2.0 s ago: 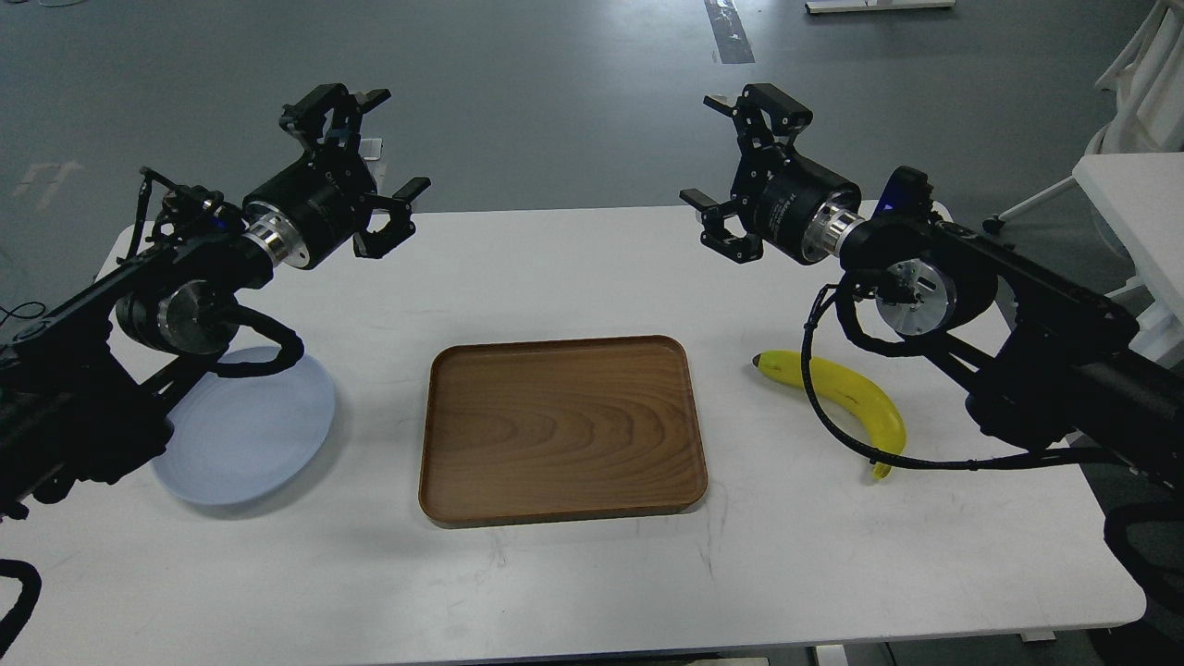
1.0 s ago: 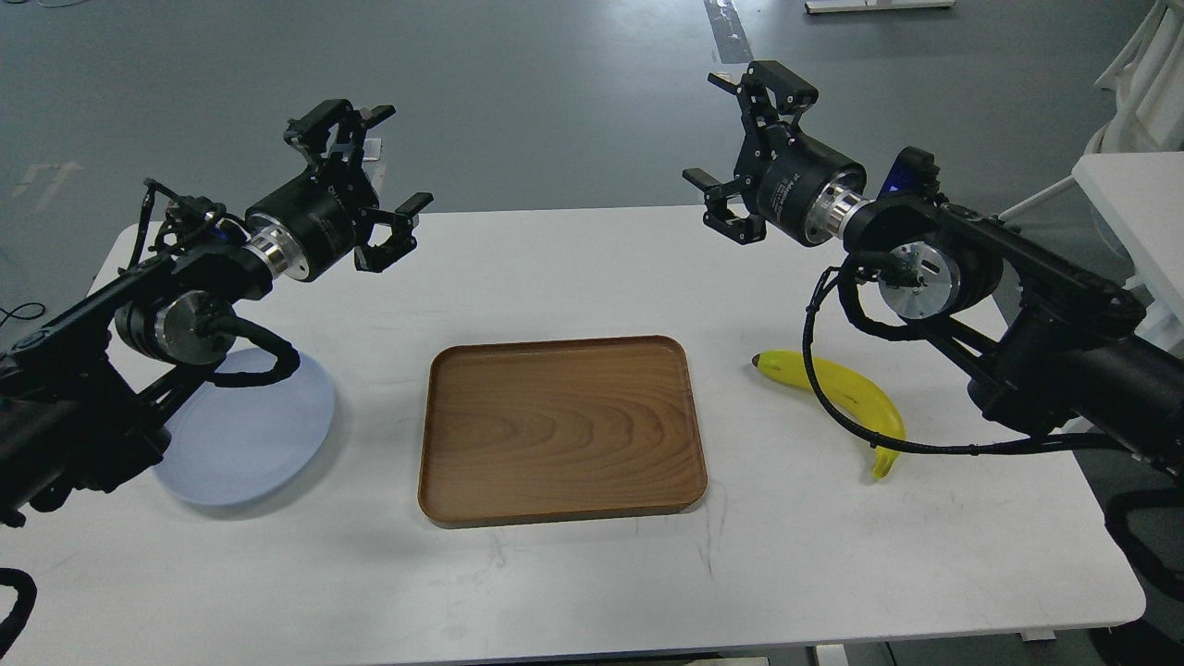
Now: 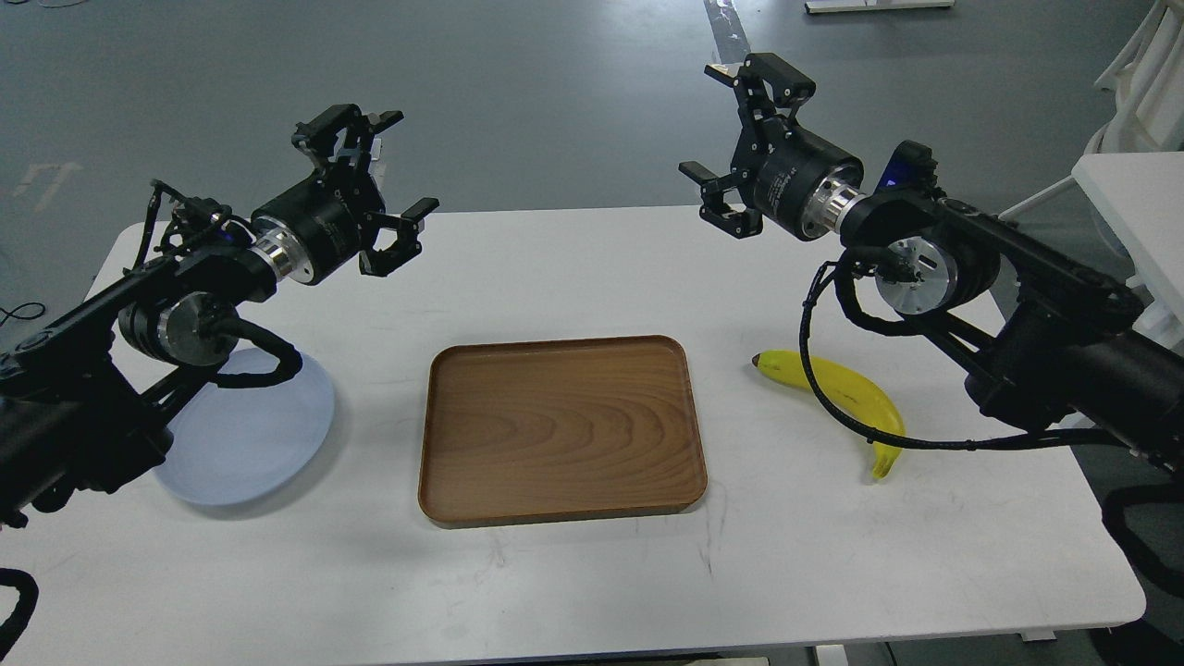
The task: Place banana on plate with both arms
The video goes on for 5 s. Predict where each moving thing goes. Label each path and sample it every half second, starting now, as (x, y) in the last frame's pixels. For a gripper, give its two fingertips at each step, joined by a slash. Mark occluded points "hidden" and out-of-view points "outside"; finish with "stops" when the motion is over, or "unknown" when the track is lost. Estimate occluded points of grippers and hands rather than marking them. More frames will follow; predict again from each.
light blue plate: (242, 426) (242, 426) (242, 426) (242, 426) (242, 426) (242, 426) (242, 426) (250, 426) (271, 408) (327, 325) (483, 310)
robot's left gripper: (390, 107)/(429, 187) (386, 106)/(425, 186) (374, 161)/(327, 191) (268, 300)/(209, 294) (218, 368)/(154, 364) (203, 395)/(138, 397) (188, 406)/(153, 407) (171, 414)/(171, 414) (186, 377)/(186, 377) (258, 310)/(258, 310) (422, 274)/(422, 274)
robot's right gripper: (713, 69)/(686, 159) (712, 69)/(685, 159) (715, 41)/(687, 135) outside/(665, 36) outside/(642, 7) outside/(644, 15) outside/(650, 22) outside/(651, 32) outside/(653, 37) stops

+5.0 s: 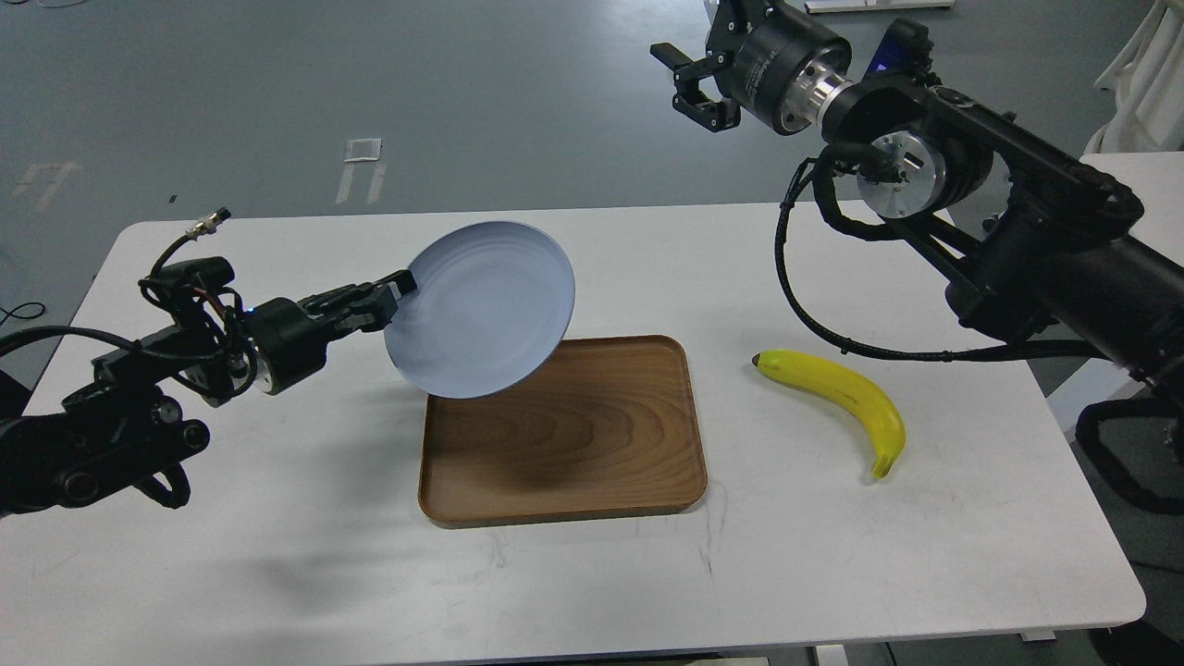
light blue plate: (479, 309) (573, 331) (613, 374) (624, 393) (616, 412) stops
robot's left gripper: (414, 275)/(414, 275) (516, 291)/(516, 291) (548, 327)/(548, 327) (575, 341)/(560, 336) (571, 340)/(523, 328) (452, 24)/(451, 95) (356, 15)/(405, 100) (343, 39)/(390, 122) (348, 42)/(395, 124) (343, 50)/(391, 131) (329, 44)/(379, 125)
robot's right gripper: outside/(657, 40) outside/(659, 42) outside/(668, 43) outside/(673, 42) outside/(682, 50) outside/(704, 91) (825, 51)/(811, 141) (893, 261)/(959, 260) (915, 323)/(982, 293) (860, 378)/(914, 340) (836, 420)/(881, 389)

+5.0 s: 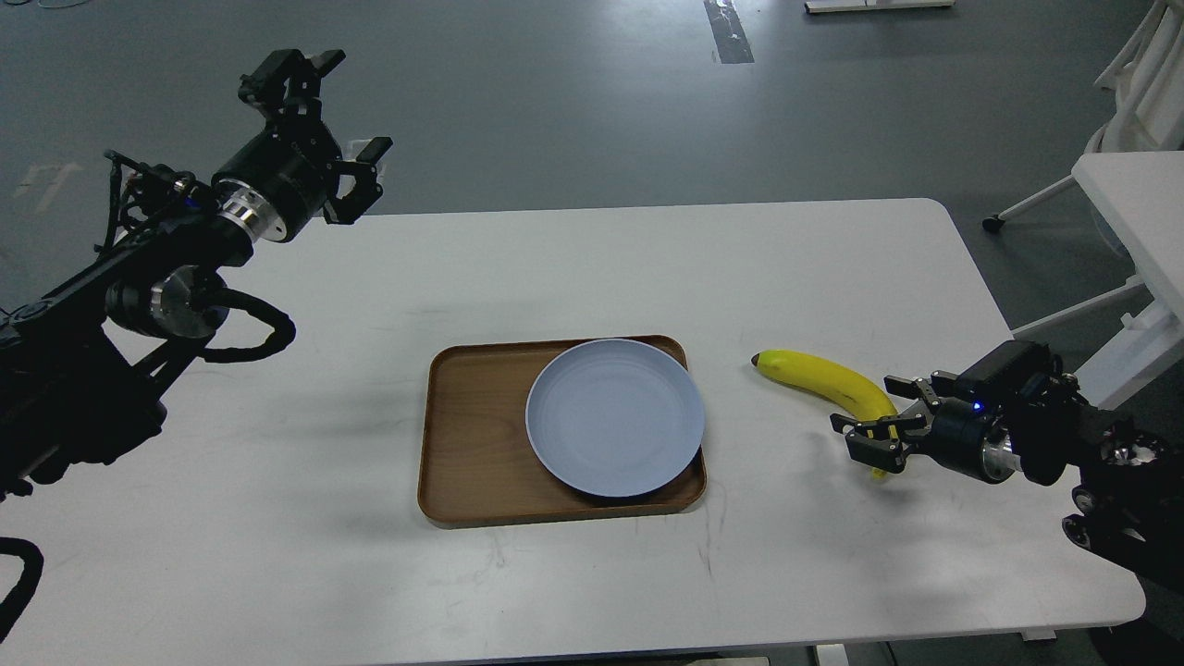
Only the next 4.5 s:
yellow banana: (844, 396) (832, 390) (771, 340) (692, 342) (630, 375) (625, 387) stops
robot's left gripper: (327, 45)/(377, 125) (322, 47)/(372, 127) (323, 49)/(372, 129) (313, 44)/(363, 124) (298, 36)/(351, 117) (296, 36)/(350, 117) (295, 31)/(350, 112) (304, 40)/(359, 121) (330, 78)/(381, 156) (327, 90)/(381, 165)
robot's right gripper: (837, 420)/(879, 392) (842, 401)/(861, 388) (793, 360)/(808, 349) (697, 359)/(708, 343) (639, 389)/(650, 372) (623, 393)/(663, 345) (614, 164)/(666, 172) outside/(714, 61) outside/(717, 89) (727, 24)/(698, 115)

